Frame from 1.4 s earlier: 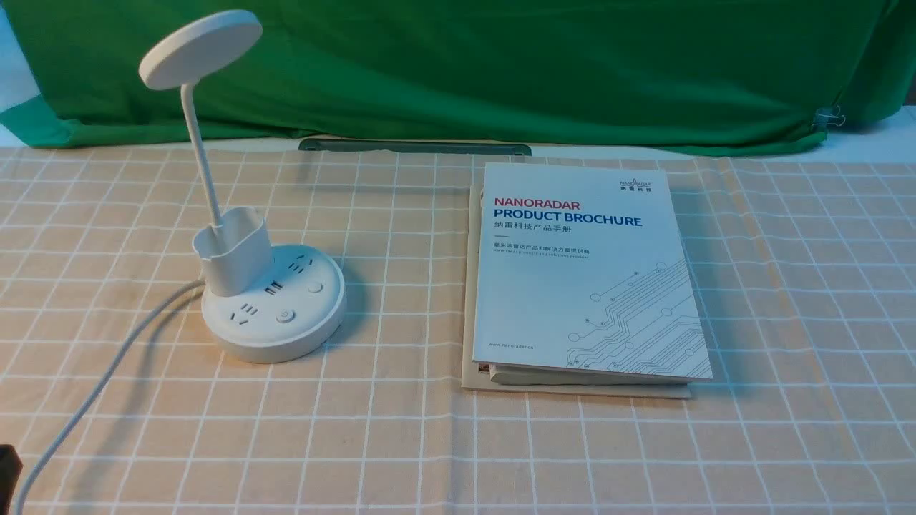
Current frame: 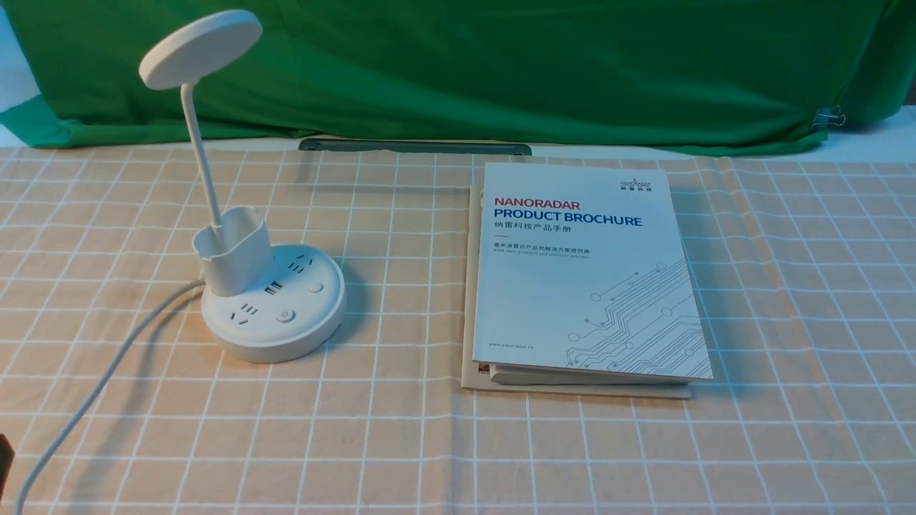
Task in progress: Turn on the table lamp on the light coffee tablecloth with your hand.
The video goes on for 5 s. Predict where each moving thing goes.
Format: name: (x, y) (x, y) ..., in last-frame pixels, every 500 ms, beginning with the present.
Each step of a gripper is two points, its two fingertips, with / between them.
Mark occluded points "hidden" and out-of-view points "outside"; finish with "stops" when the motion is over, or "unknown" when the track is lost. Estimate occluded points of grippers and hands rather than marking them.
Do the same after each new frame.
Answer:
robot's left gripper: (7, 446)/(8, 446) outside outside (150, 345)/(151, 345) (356, 372)/(356, 372) (354, 268)/(354, 268) (337, 261)/(338, 261) (341, 271)/(342, 271) (346, 271)/(346, 271) (332, 281)/(333, 281) (336, 290)/(336, 290)

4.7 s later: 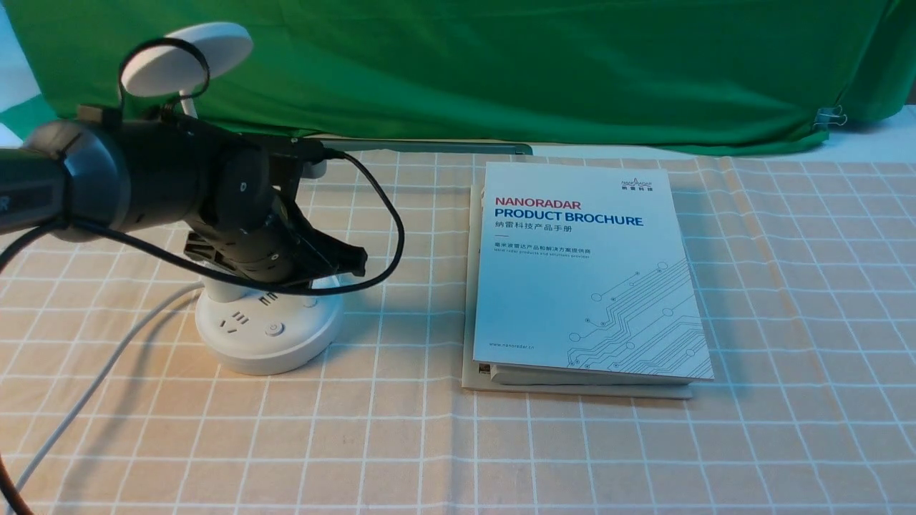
robot's left gripper: (326, 278)/(326, 278) (336, 290)/(337, 290) (335, 293)/(336, 293) (350, 282)/(351, 282) (425, 356)/(425, 356) (255, 306)/(255, 307) (17, 352)/(18, 352) (51, 462)/(51, 462) stops

